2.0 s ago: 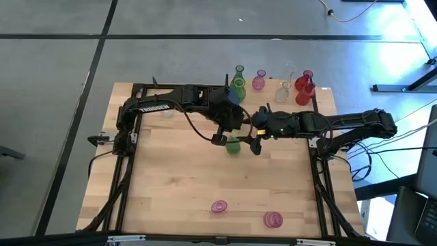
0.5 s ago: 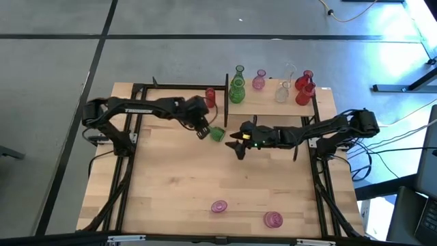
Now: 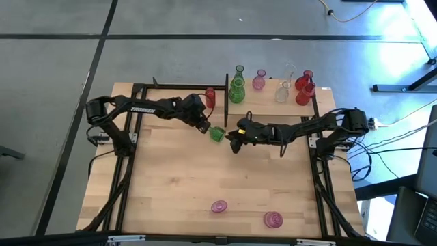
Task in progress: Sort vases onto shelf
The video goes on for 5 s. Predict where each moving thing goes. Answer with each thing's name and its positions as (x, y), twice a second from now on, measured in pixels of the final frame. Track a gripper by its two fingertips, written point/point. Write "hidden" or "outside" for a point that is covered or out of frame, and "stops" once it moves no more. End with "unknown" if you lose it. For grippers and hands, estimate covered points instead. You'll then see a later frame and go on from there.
small green glass vase: (216, 133) (218, 135) (218, 135) (219, 136) (222, 136) (224, 136) (224, 136) stops
robot's left gripper: (207, 126)/(207, 126) (210, 128)/(210, 128) (211, 127)/(211, 127) (213, 132)/(213, 132) (217, 133)/(217, 133) (223, 132)/(223, 132) (223, 136)/(223, 136) (221, 135)/(221, 135) (215, 134)/(215, 134) (210, 124)/(210, 124) (210, 124)/(210, 124)
robot's right gripper: (226, 136)/(228, 134) (228, 137)/(230, 136) (227, 139)/(229, 138) (227, 138)/(229, 137) (227, 140)/(229, 139) (229, 142)/(231, 141) (229, 142)/(230, 141) (226, 146)/(230, 143) (224, 139)/(230, 134) (225, 133)/(231, 125) (218, 131)/(224, 124)

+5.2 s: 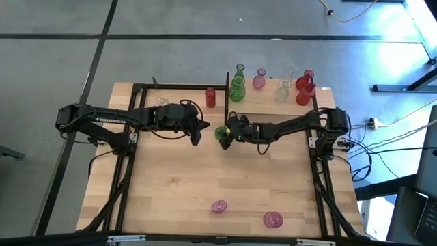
small green glass vase: (221, 134) (221, 134) (219, 137) (218, 141) (216, 139) (228, 131) (238, 118) (240, 106) (237, 106) stops
robot's right gripper: (219, 132)/(225, 125) (219, 132)/(225, 126) (218, 134)/(220, 132) (216, 138)/(218, 136) (215, 136)/(217, 134) (229, 128)/(232, 126) (239, 113)/(242, 111) (242, 102)/(245, 100) (237, 102)/(240, 101) stops

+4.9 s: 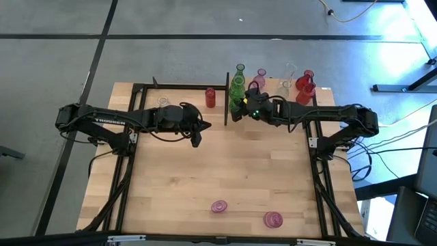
robot's left gripper: (211, 125)/(211, 125) (211, 125)/(211, 125) (211, 125)/(211, 125) (211, 125)/(211, 125) (211, 125)/(211, 125) (211, 125)/(211, 125) (208, 155)/(208, 155) (207, 166)/(207, 166) (209, 161)/(209, 161) stops
robot's right gripper: (236, 101)/(239, 100) (237, 100)/(240, 99) (237, 100)/(241, 98) (236, 100)/(242, 98) (235, 101)/(241, 99) (240, 107)/(246, 104) (267, 144)/(268, 140) (284, 200)/(283, 196) (290, 229)/(288, 218) (281, 229)/(279, 214) (277, 229)/(277, 216)

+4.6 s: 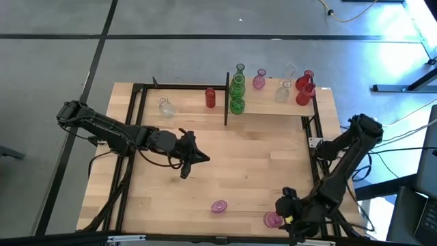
pink ribbed glass vase: (273, 219) (274, 211) (276, 202) (275, 180) (269, 137) (263, 109) (260, 103) (259, 98) (258, 97) stops
robot's right gripper: (279, 228)/(277, 213) (277, 227)/(277, 216) (277, 216)/(277, 212) (273, 179)/(274, 175) (271, 131)/(273, 128) (263, 107)/(265, 104) (263, 95)/(266, 93) (261, 92)/(264, 90) (260, 91)/(263, 88) (261, 88)/(264, 86) (260, 86)/(264, 85)

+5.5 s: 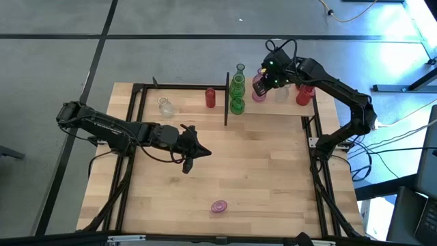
robot's left gripper: (211, 153)/(211, 154) (211, 154)/(211, 154) (211, 154)/(211, 154) (211, 154)/(211, 154) (211, 154)/(211, 154) (210, 148)/(210, 148) (180, 103)/(180, 103) (163, 88)/(168, 90) (161, 94)/(166, 95) (157, 100)/(162, 101) (162, 103)/(163, 104)
robot's right gripper: (261, 84)/(264, 82) (261, 83)/(264, 81) (261, 83)/(265, 81) (259, 83)/(265, 80) (259, 83)/(265, 79) (259, 79)/(264, 74) (257, 107)/(260, 99) (250, 107)/(253, 98) (248, 114)/(252, 105) stops

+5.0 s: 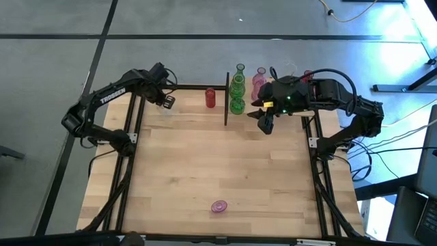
clear round glass vase: (166, 107) (184, 119) (203, 133) (217, 139) (225, 145) (226, 143) (234, 129) (253, 114) (266, 111) (279, 109) (286, 107)
robot's left gripper: (162, 103)/(163, 104) (175, 114)/(176, 114) (192, 128)/(192, 128) (211, 138)/(211, 139) (219, 139)/(219, 139) (218, 137)/(219, 138) (210, 112)/(211, 115) (197, 98)/(198, 101) stops
robot's right gripper: (249, 114)/(252, 106) (225, 130)/(225, 121) (217, 137)/(216, 127) (217, 145)/(215, 131) (216, 149)/(215, 139) (217, 146)/(216, 141) (220, 131)/(222, 125) (254, 107)/(260, 103) (267, 108)/(273, 107) (281, 102)/(287, 102) (283, 100)/(289, 100)

